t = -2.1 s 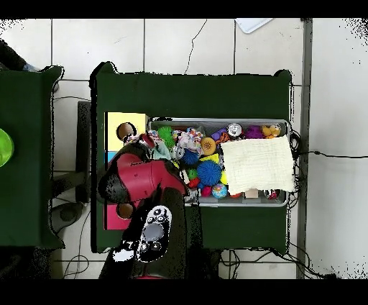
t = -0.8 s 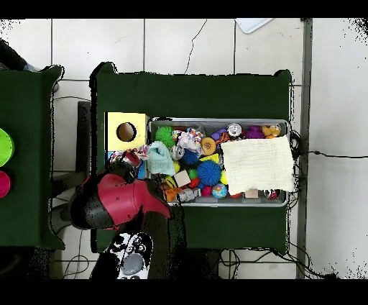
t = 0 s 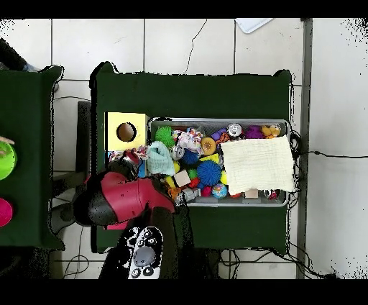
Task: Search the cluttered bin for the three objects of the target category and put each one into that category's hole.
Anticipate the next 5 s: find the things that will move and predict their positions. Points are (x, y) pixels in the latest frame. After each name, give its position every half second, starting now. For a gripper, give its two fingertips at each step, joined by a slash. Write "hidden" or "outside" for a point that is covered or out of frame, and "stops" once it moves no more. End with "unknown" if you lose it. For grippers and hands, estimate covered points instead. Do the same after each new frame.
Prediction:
floral patterned cloth: (128, 157) (127, 155) (126, 152) (124, 150) (119, 143) (115, 140) (112, 135) (115, 131) (120, 127) (120, 129) (122, 132)
green bowl: (0, 161) (0, 172) stops
gripper: (131, 151)/(131, 151) (128, 150)/(128, 150) (127, 147)/(127, 147) (127, 144)/(127, 144) (123, 138)/(123, 138) (115, 136)/(115, 136) (113, 128)/(113, 128) (118, 125)/(118, 125) (121, 121)/(121, 121) (121, 125)/(121, 125) (124, 131)/(124, 131)

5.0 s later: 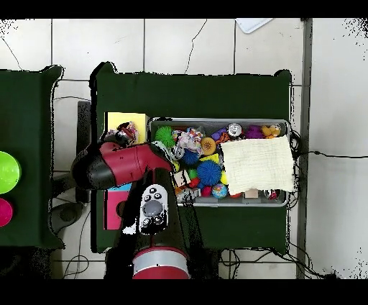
floral patterned cloth: (122, 132) (123, 132) (125, 131) (125, 131) (126, 131) (126, 131) (124, 132) (129, 131) (131, 132) (129, 136) (121, 140)
gripper: (124, 131)/(124, 131) (127, 131)/(127, 131) (132, 125)/(132, 125) (132, 122)/(132, 122) (132, 122)/(132, 122) (132, 127)/(132, 127) (129, 131)/(129, 131) (131, 127)/(131, 127) (134, 127)/(134, 127) (134, 130)/(134, 130) (123, 136)/(123, 136)

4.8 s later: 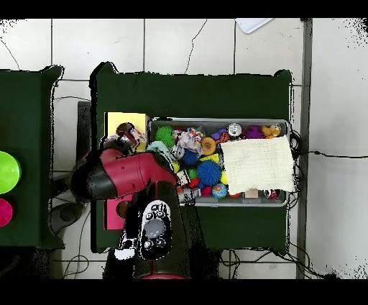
floral patterned cloth: (125, 139) (116, 142) (116, 143) (123, 141) (124, 137) (123, 133) (123, 130) (125, 130) stops
gripper: (127, 134)/(127, 134) (116, 139)/(116, 139) (117, 141)/(117, 141) (125, 138)/(125, 138) (126, 133)/(126, 133) (125, 127)/(125, 127) (125, 124)/(125, 124) (128, 127)/(128, 127) (130, 121)/(130, 121) (130, 122)/(131, 121) (127, 128)/(131, 123)

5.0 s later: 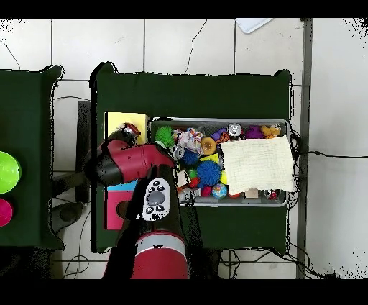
gripper: (127, 128)/(131, 123) (125, 134)/(130, 128) (126, 127)/(134, 119) (127, 125)/(136, 116) (135, 119)/(143, 110) (154, 109)/(163, 100) (166, 98)/(175, 90) (174, 97)/(183, 89) (181, 97)/(190, 89) (191, 100)/(200, 92) (193, 103)/(201, 94)

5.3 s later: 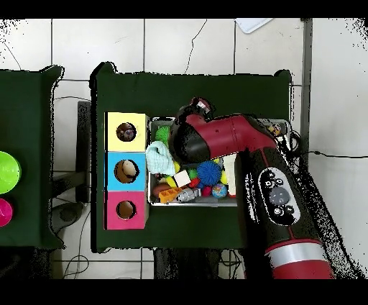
gripper: (190, 107)/(198, 98) (186, 118)/(193, 109) (185, 124)/(192, 116) (189, 132)/(195, 124) (195, 136)/(202, 127) (202, 146)/(208, 138) (200, 164)/(207, 156) (195, 173)/(203, 166) (194, 176)/(202, 170) (197, 175)/(197, 175) (191, 179)/(191, 179)

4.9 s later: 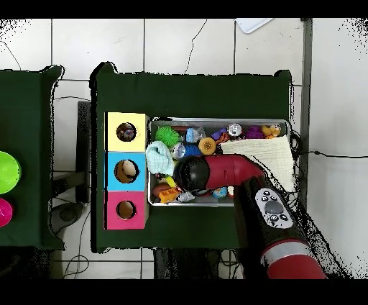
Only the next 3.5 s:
gripper: (192, 178)/(192, 178) (181, 188)/(181, 188) (170, 185)/(170, 185) (157, 179)/(157, 179) (142, 173)/(142, 173) (124, 170)/(124, 170) (123, 165)/(123, 165) (120, 152)/(120, 152)

